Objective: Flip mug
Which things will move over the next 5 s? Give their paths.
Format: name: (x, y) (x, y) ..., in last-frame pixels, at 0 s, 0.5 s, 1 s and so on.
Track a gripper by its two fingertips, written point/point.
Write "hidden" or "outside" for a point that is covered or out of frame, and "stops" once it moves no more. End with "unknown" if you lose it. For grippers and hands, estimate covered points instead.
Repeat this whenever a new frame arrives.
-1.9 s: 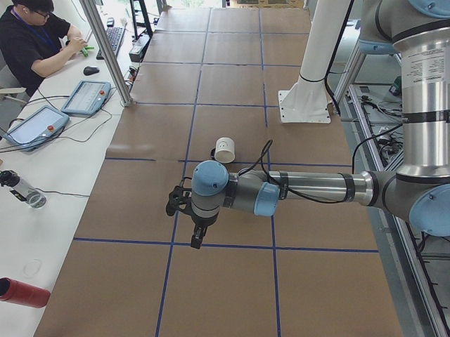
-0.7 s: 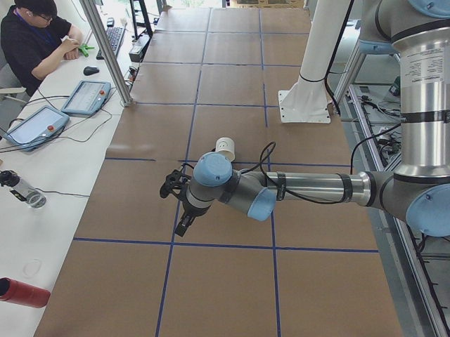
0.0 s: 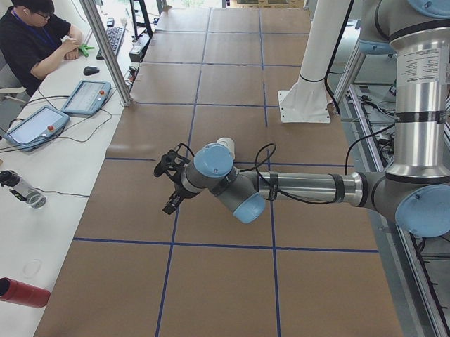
white mug with black handle: (224, 150) (224, 150) (224, 150) (224, 150) (224, 150) (224, 150) (224, 150) (225, 150) (225, 149) (226, 148) (224, 141)
robot's left gripper: (168, 208)/(183, 187) (179, 195)/(189, 175) (202, 176)/(206, 155) (212, 158)/(214, 138) (217, 157)/(218, 140) (220, 152)/(221, 140) (222, 154)/(222, 143) (222, 151)/(222, 144) (223, 150)/(224, 143) (224, 146)/(224, 143) (228, 139)/(228, 137)

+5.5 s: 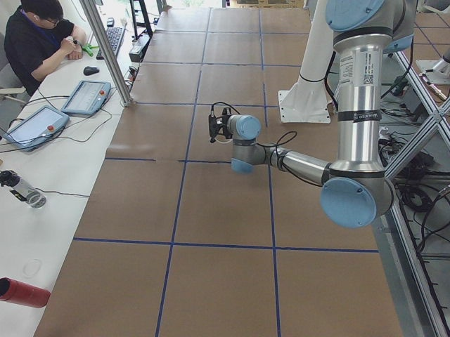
white mug with black handle: (223, 132) (215, 112) (216, 100) (220, 98) (224, 100) (227, 101) stops
robot's left gripper: (222, 124)/(222, 122) (213, 107)/(213, 105) (213, 90)/(212, 89) (220, 94)/(220, 93) (225, 95)/(225, 94) (225, 96)/(225, 95) (227, 96)/(226, 95) (228, 95)/(228, 95) (229, 97)/(228, 93) (228, 92)/(228, 83) (209, 80)/(213, 70)

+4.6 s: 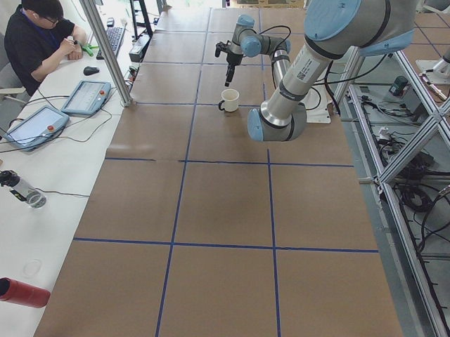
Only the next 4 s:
robot's left gripper: (226, 87)/(227, 78) (200, 81)/(205, 72) (164, 104)/(175, 94) (161, 170)/(172, 153) (184, 216)/(190, 193) (188, 222)/(195, 199) (195, 233)/(203, 209) stops

